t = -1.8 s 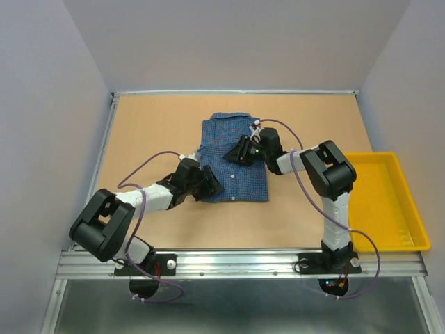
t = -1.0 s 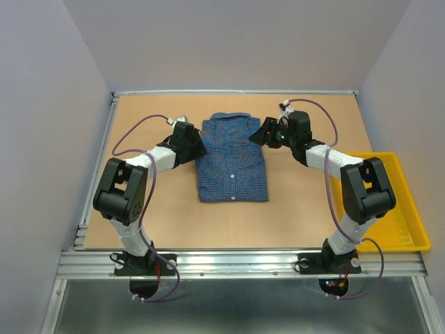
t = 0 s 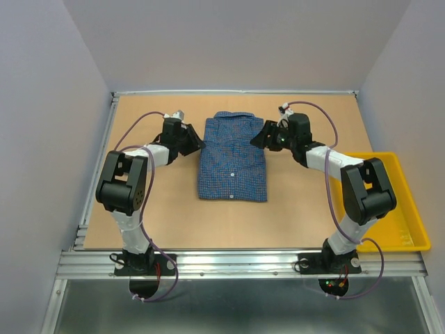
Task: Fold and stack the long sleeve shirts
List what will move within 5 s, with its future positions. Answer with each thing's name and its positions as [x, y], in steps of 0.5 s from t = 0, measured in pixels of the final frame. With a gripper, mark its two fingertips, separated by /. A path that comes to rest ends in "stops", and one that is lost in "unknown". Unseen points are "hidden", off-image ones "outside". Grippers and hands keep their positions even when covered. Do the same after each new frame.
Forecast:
robot's left gripper: [199, 148]/[206, 145] [201, 135]/[206, 132] [214, 150]/[215, 150] [215, 138]/[224, 135] [215, 183]/[218, 182] [213, 187]/[216, 184] [206, 194]/[209, 191] [213, 174]/[219, 170] [209, 175]/[215, 171] [197, 160]/[212, 156] [211, 139]/[221, 139]
robot's right gripper: [250, 141]/[260, 143] [246, 138]/[254, 140] [247, 146]/[253, 150] [249, 140]/[253, 144] [229, 187]/[231, 188] [235, 189]/[236, 190] [256, 190]/[257, 191] [259, 169]/[261, 169] [265, 182]/[268, 183] [267, 181]/[275, 183] [264, 186]/[272, 189]

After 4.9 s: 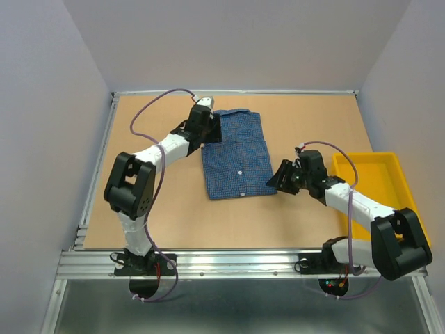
blue checked shirt: [237, 155] [227, 163] [221, 169] [221, 174] [222, 174] [221, 172] stops
robot's left gripper: [208, 136]/[221, 135] [205, 156]/[214, 154] [206, 188]/[221, 183] [217, 185]/[226, 184] [211, 177]/[219, 176] [194, 167]/[210, 164] [245, 185]/[264, 196] [259, 195]/[274, 208] [261, 199]/[269, 207] [261, 202]/[263, 203] [263, 192]/[263, 192]
robot's right gripper: [266, 184]/[274, 188] [261, 187]/[266, 189] [270, 151]/[278, 154] [266, 175]/[271, 178] [255, 192]/[258, 194] [259, 189]/[265, 192] [278, 174]/[297, 182] [293, 175]/[314, 186] [295, 173]/[315, 184] [292, 170]/[312, 181] [276, 165]/[290, 178]

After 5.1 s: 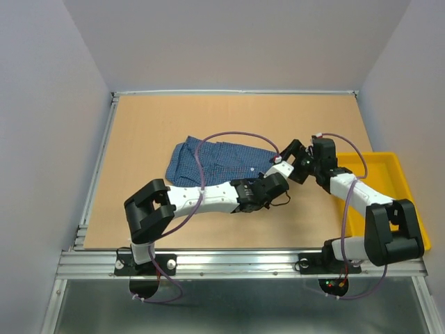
blue checked shirt: [222, 170] [224, 172] [226, 175] [231, 177] [239, 177] [249, 173] [256, 172] [262, 171] [256, 179] [252, 184] [252, 186]
robot's left gripper: [265, 194]/[266, 194] [270, 194]/[270, 194] [273, 196]/[274, 196] [274, 194]/[282, 199] [235, 153]/[246, 153] [242, 173]/[250, 172] [243, 169]/[252, 168] [255, 171]/[257, 171] [262, 173]/[264, 172] [258, 175]/[262, 174] [242, 171]/[249, 168]
robot's right gripper: [270, 160]/[282, 173] [265, 170]/[274, 184] [264, 170]/[271, 183] [266, 177]/[267, 178] [275, 165]/[276, 165] [282, 163]/[284, 163] [288, 159]/[290, 159] [289, 154]/[291, 154] [259, 159]/[261, 159] [258, 161]/[260, 161] [262, 162]/[264, 162]

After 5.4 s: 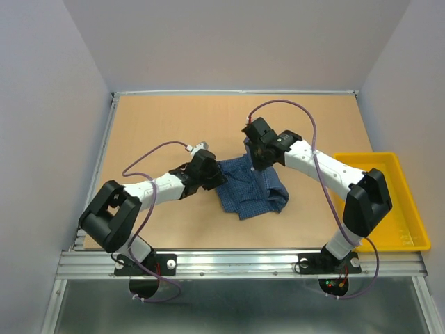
blue checked shirt: [252, 186] [251, 190] [250, 192] [249, 192] [248, 190] [246, 188] [245, 186] stops
robot's left gripper: [222, 182]/[226, 180] [225, 186]/[228, 185] [225, 188]/[228, 186] [220, 191]/[223, 190] [214, 185]/[226, 178] [220, 175]/[227, 172] [216, 180]/[219, 178] [213, 184]/[216, 182] [206, 173]/[220, 164] [219, 174]/[228, 169] [214, 172]/[222, 166]
robot's right gripper: [259, 165]/[261, 164] [246, 182]/[248, 181] [234, 185]/[244, 181] [223, 179]/[239, 175] [239, 173]/[247, 172] [262, 174]/[270, 175] [257, 185]/[262, 185] [254, 208]/[256, 208] [251, 197]/[254, 198] [261, 190]/[263, 190] [269, 198]/[269, 199]

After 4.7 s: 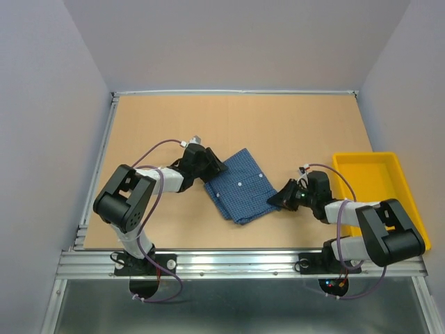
blue checked shirt: [241, 186] [241, 186] [241, 186] [241, 186] [241, 187] [243, 187] [235, 169] [234, 167] stops
robot's left gripper: [218, 173]/[226, 167] [212, 169]/[222, 162] [214, 163]/[223, 158] [213, 168]/[221, 163] [244, 181]/[253, 179] [237, 207]/[243, 203] [212, 166]/[225, 163] [202, 172]/[212, 168] [198, 169]/[206, 164] [196, 167]/[208, 158] [203, 200]/[212, 193]
robot's right gripper: [267, 200]/[268, 201] [267, 177]/[268, 178] [239, 144]/[240, 144] [238, 156]/[239, 156] [248, 157]/[248, 158] [251, 175]/[252, 176] [255, 176]/[256, 176] [227, 183]/[228, 183] [218, 194]/[219, 194] [218, 178]/[223, 177] [218, 192]/[223, 189]

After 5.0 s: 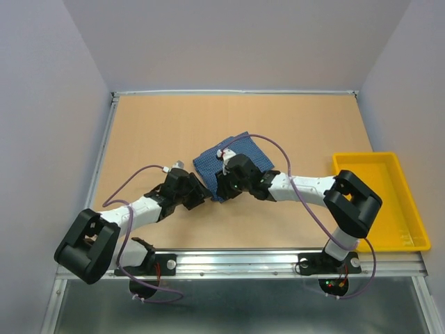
robot's left gripper: [203, 200]/[212, 193] [207, 198]/[213, 194] [210, 197]/[213, 195] [212, 197]/[214, 195] [214, 193]/[216, 192] [215, 193]/[217, 191] [211, 199]/[218, 190] [199, 206]/[210, 195] [202, 205]/[205, 202] [211, 200]/[214, 198] [208, 204]/[213, 200]
robot's right gripper: [218, 192]/[223, 189] [218, 193]/[222, 190] [215, 192]/[220, 190] [218, 192]/[218, 192] [216, 190]/[216, 190] [213, 189]/[213, 189] [211, 186]/[211, 186] [210, 197]/[210, 197] [209, 199]/[209, 199] [209, 197]/[209, 197] [212, 203]/[215, 202]

